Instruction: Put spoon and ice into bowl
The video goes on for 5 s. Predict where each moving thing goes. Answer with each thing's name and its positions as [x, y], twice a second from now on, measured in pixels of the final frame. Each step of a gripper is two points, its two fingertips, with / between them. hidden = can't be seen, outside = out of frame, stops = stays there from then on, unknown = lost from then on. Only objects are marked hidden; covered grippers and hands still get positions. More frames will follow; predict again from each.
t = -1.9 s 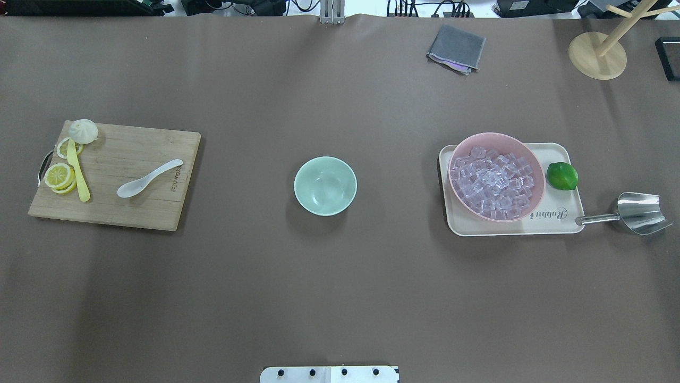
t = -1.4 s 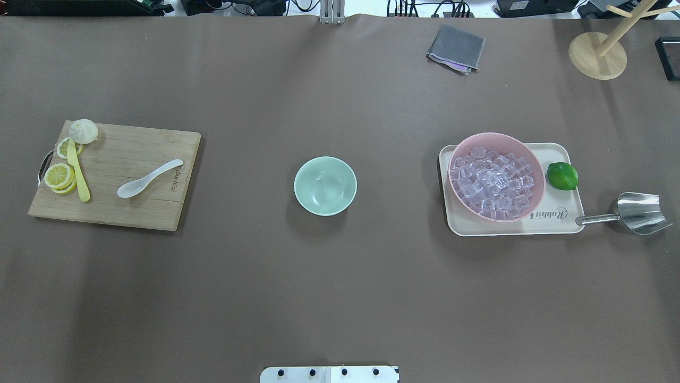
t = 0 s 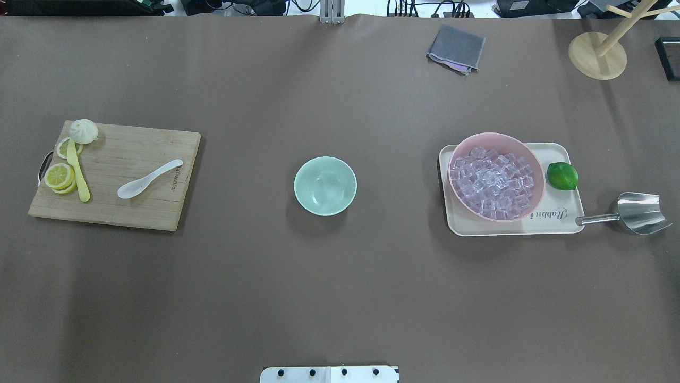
clear ice cube: [491, 178] [491, 178] [491, 178] [491, 178] [491, 178] [491, 178] [490, 176] [485, 171] [430, 162] [353, 186] [323, 202]
robot's left gripper: outside outside [21, 116]/[50, 130] [81, 124]/[106, 140] [98, 127]/[123, 142] [107, 130]/[132, 144] [107, 131]/[132, 145] [109, 131]/[135, 145] [136, 144]/[160, 158] [146, 159]/[167, 173] [158, 170]/[169, 178]
robot's right gripper: outside [661, 157]/outside [563, 142]/[593, 133] [492, 145]/[520, 134] [479, 166]/[502, 155] [485, 178]/[504, 169] [488, 180]/[499, 175] [485, 174]/[493, 170] [430, 164]/[439, 161] [355, 186]/[365, 183] [334, 198]/[344, 196]

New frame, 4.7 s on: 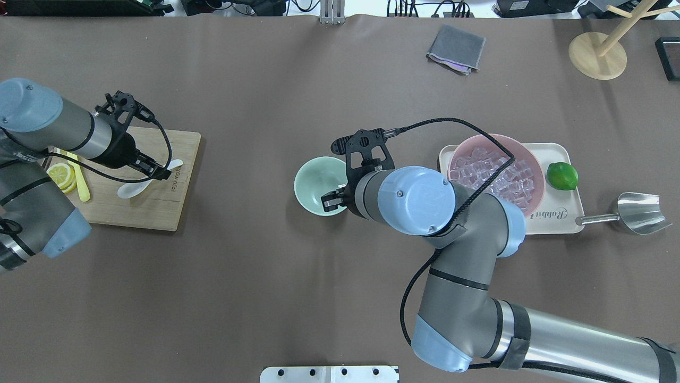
white ceramic spoon: [148, 180] [150, 186] [165, 181] [242, 176] [307, 185] [324, 182] stops
clear ice cube: [330, 196] [317, 206] [312, 204] [324, 193] [325, 193] stops
robot's left gripper: [152, 165]/[168, 175] [161, 174]/[168, 178] [175, 172]/[177, 173] [248, 160]/[251, 161] [320, 169]/[323, 169] [318, 159]/[338, 161] [243, 126]/[281, 130] [56, 93]/[94, 108] outside outside outside
robot's right gripper: [342, 192]/[352, 189] [331, 202]/[340, 199] [316, 201]/[343, 196] [374, 191]/[416, 184] [474, 187]/[515, 175] [495, 184]/[536, 171] [545, 166]/[586, 152] [643, 146]/outside outside outside outside

